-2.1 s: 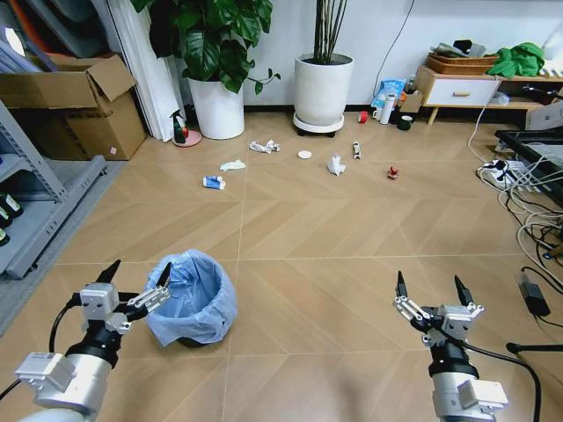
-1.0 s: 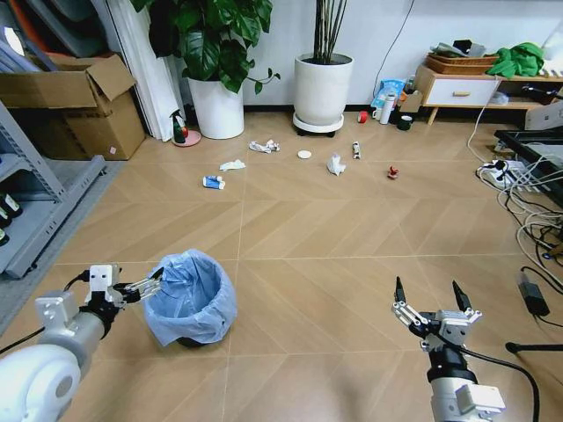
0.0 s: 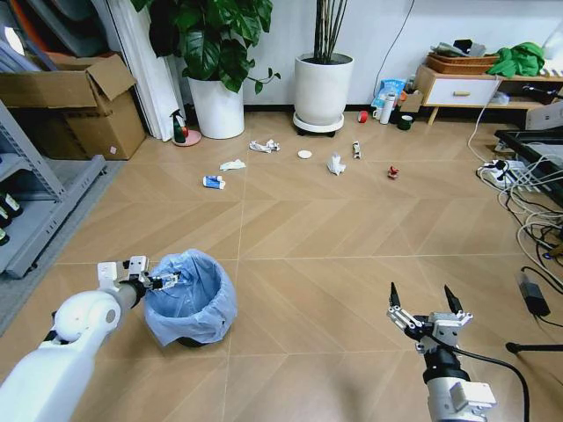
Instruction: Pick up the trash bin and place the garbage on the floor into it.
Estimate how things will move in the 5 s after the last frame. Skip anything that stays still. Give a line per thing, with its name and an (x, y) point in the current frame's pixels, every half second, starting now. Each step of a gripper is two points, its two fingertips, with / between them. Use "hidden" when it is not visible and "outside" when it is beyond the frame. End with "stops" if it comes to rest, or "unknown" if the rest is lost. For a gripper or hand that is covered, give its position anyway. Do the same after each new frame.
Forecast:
trash bin with blue liner: (191, 298) (191, 298) (191, 298) (195, 296) (193, 281) (191, 269) (193, 265) (196, 266) (198, 266) stops
crushed blue and white paper cup: (214, 182) (214, 182) (214, 182) (214, 182) (214, 182) (214, 183) (218, 186) (224, 193) (235, 206) (248, 225) (263, 250)
light blue face mask: (233, 165) (233, 165) (233, 165) (233, 165) (233, 165) (233, 166) (237, 169) (244, 174) (255, 184) (267, 200) (282, 220)
crumpled white paper: (264, 147) (264, 147) (264, 147) (264, 147) (264, 147) (264, 147) (269, 150) (275, 154) (286, 163) (299, 175) (315, 191)
robot's left gripper: (150, 276)/(179, 274) (147, 283)/(176, 281) (154, 286)/(168, 285) (162, 286)/(162, 286) (155, 276)/(155, 276) (141, 256)/(141, 256) (147, 258)/(148, 258) (151, 258)/(152, 258) (155, 258)/(155, 258) stops
robot's right gripper: (441, 287)/(395, 285) (444, 287)/(398, 284) (445, 286)/(399, 283) (449, 284)/(403, 280) (459, 281)/(411, 275) (468, 280)/(417, 275) (470, 279)/(419, 274) (471, 281)/(419, 275) stops

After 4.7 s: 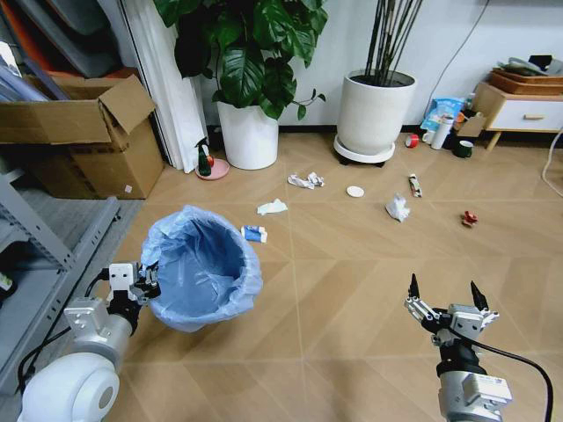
trash bin with blue liner: (201, 268) (201, 268) (200, 270) (198, 271) (194, 272) (188, 271) (186, 271) (187, 273) (187, 273) (188, 273) (192, 274)
crushed blue and white paper cup: (253, 234) (269, 260) (280, 284) (292, 308) (298, 322) (298, 322) (298, 322) (298, 322) (298, 321) (299, 317) (299, 288)
light blue face mask: (273, 207) (288, 228) (298, 246) (309, 264) (316, 275) stops
crumpled white paper: (305, 181) (322, 197) (333, 211) (345, 225) (352, 233) stops
robot's left gripper: (157, 260)/(157, 260) (157, 259)/(157, 259) (157, 259)/(157, 259) (159, 259)/(159, 259) (151, 264)/(151, 264) (142, 263)/(142, 263) (141, 262)/(141, 262) (142, 266)/(142, 266) stops
robot's right gripper: (467, 283)/(416, 277) (467, 283)/(416, 276) (467, 283)/(416, 277) (452, 281)/(406, 279) (403, 259)/(371, 270) (325, 286)/(308, 306) (315, 299)/(303, 320) (297, 306)/(284, 326) (294, 312)/(284, 326) (291, 315)/(285, 321) (296, 291)/(290, 295)

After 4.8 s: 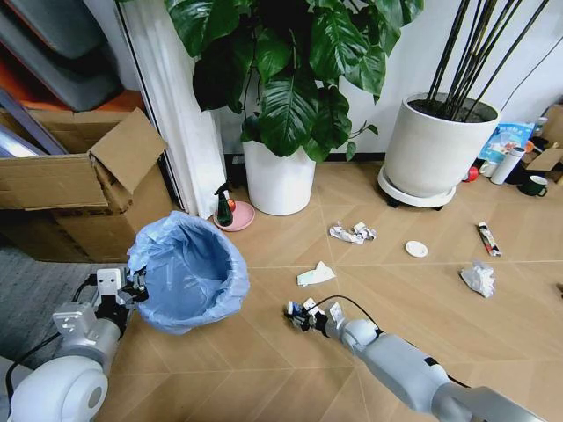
trash bin with blue liner: (188, 273) (197, 276) (206, 281) (219, 288) (216, 289) (214, 290) (213, 291) (214, 293) (215, 295) (217, 295) (222, 295)
crushed blue and white paper cup: (300, 313) (298, 250) (280, 202) (211, 215) (210, 253) (228, 305) (227, 306) (226, 309) (227, 311) (229, 312) (235, 312)
light blue face mask: (316, 275) (316, 275) (316, 275) (316, 275) (316, 275) hidden (316, 275) (317, 280) (320, 295) (326, 332) (326, 336)
crumpled white paper: (352, 233) (352, 233) (352, 233) (352, 233) (352, 233) (352, 233) (352, 233) (353, 236) (357, 247) (366, 274) (368, 278)
robot's left gripper: (145, 265)/(145, 265) (151, 267)/(151, 267) (173, 270)/(173, 270) (181, 274)/(181, 274) (180, 273)/(180, 273) (177, 275)/(177, 275) (174, 276)/(174, 276) (176, 279)/(176, 279) (177, 280)/(178, 280) (178, 280)/(178, 280) (185, 280)/(185, 280)
robot's right gripper: (292, 308)/(286, 314) (302, 252)/(297, 256) (265, 178)/(258, 182) (196, 224)/(189, 230) (203, 231)/(182, 248) (247, 198)/(216, 213) (338, 217)/(308, 226) (382, 237)/(351, 243) (391, 245)/(359, 250) (388, 249)/(356, 254) (364, 291)/(343, 307)

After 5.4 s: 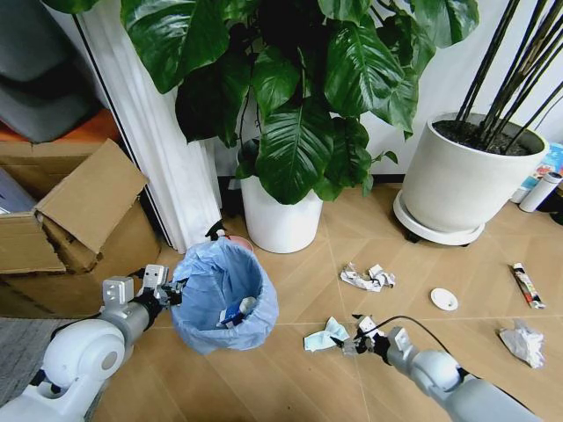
trash bin with blue liner: (224, 295) (223, 295) (222, 294) (222, 294) (224, 295) (224, 297) (223, 302) (237, 299) stops
crushed blue and white paper cup: (237, 312) (235, 311) (235, 310) (235, 310) (236, 312) (236, 314) (236, 320) (247, 318) (250, 316) stops
light blue face mask: (326, 336) (326, 336) (325, 336) (322, 337) (321, 329) (327, 297) (316, 240) (254, 223) (241, 245) (240, 276) (240, 307)
robot's left gripper: (186, 279)/(187, 279) (185, 278)/(186, 278) (185, 277)/(185, 277) (185, 277)/(185, 277) (186, 277)/(186, 278) (187, 279)/(188, 279) (191, 281)/(191, 281) (209, 277)/(209, 277) stops
robot's right gripper: (351, 316)/(333, 336) (343, 327)/(325, 344) (338, 329)/(319, 345) (332, 333)/(317, 345) (326, 336)/(322, 339) (331, 306)/(330, 306) (326, 237)/(326, 237) (260, 217)/(260, 217) (238, 262)/(233, 267) (246, 258)/(228, 277) (267, 237)/(241, 258)

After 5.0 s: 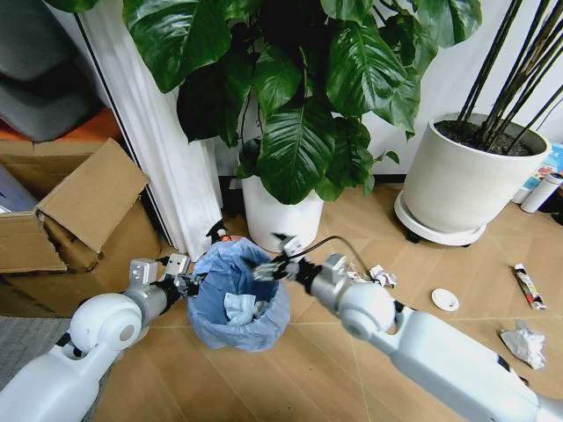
trash bin with blue liner: (238, 295) (241, 296) (243, 297) (246, 301) (247, 301) (248, 302) (249, 303) (250, 303) (251, 299) (242, 293) (236, 290)
crushed blue and white paper cup: (250, 313) (252, 314) (254, 315) (258, 317) (259, 317) (260, 318) (261, 320) (263, 319) (262, 316) (254, 310) (248, 307)
light blue face mask: (240, 309) (242, 310) (243, 312) (247, 314) (248, 315) (249, 316) (250, 317) (251, 317) (252, 313) (244, 307) (239, 304)
crumpled white paper: (368, 278) (368, 278) (358, 278) (337, 279) (317, 280) (300, 282) (296, 291) (298, 318) stops
robot's left gripper: (206, 274)/(206, 274) (207, 276)/(208, 276) (208, 277)/(208, 277) (211, 279)/(212, 279) (213, 280)/(213, 280) (214, 281)/(214, 281) (215, 282)/(215, 282) (216, 282)/(216, 282) (216, 277)/(216, 277) (209, 273)/(209, 273) (196, 271)/(196, 271)
robot's right gripper: (273, 234)/(247, 254) (329, 227)/(301, 242) (336, 229)/(308, 242) (345, 233)/(317, 245) (357, 240)/(328, 252) (357, 241)/(328, 253) (356, 243)/(328, 255) (357, 248)/(328, 259) (344, 291)/(323, 310) (317, 315)/(300, 336) (298, 314)/(281, 333)

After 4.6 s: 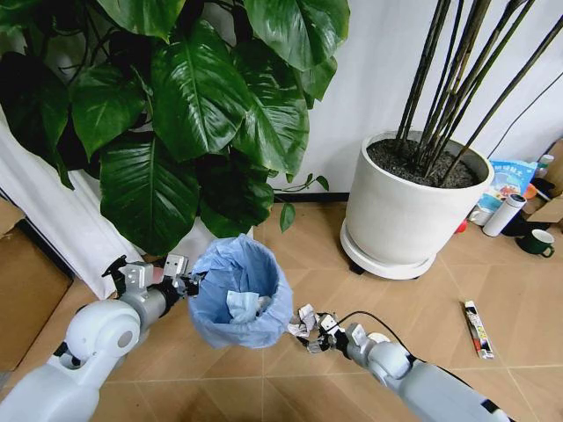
trash bin with blue liner: (240, 292) (235, 290) (230, 288) (233, 290) (240, 295) (245, 293) (250, 289) stops
light blue face mask: (243, 306) (238, 304) (234, 302) (236, 304) (243, 310) (248, 307) (252, 302) stops
crumpled white paper: (298, 322) (296, 322) (295, 322) (298, 320) (319, 295) (305, 252) (281, 205) (243, 215) (234, 242) (247, 251) (252, 247)
robot's left gripper: (207, 273)/(207, 273) (195, 271)/(195, 271) (196, 271)/(196, 271) (197, 272)/(198, 272) (207, 276)/(207, 276) (211, 276)/(211, 276) (215, 271)/(215, 271) (220, 269)/(220, 269) stops
robot's right gripper: (316, 316)/(299, 337) (297, 314)/(280, 333) (290, 317)/(276, 331) (286, 323)/(282, 327) (309, 304)/(309, 304) (325, 226)/(325, 226) (280, 194)/(279, 195) (232, 222)/(232, 222) (231, 243)/(225, 248) (249, 239)/(227, 256) (257, 232)/(230, 257)

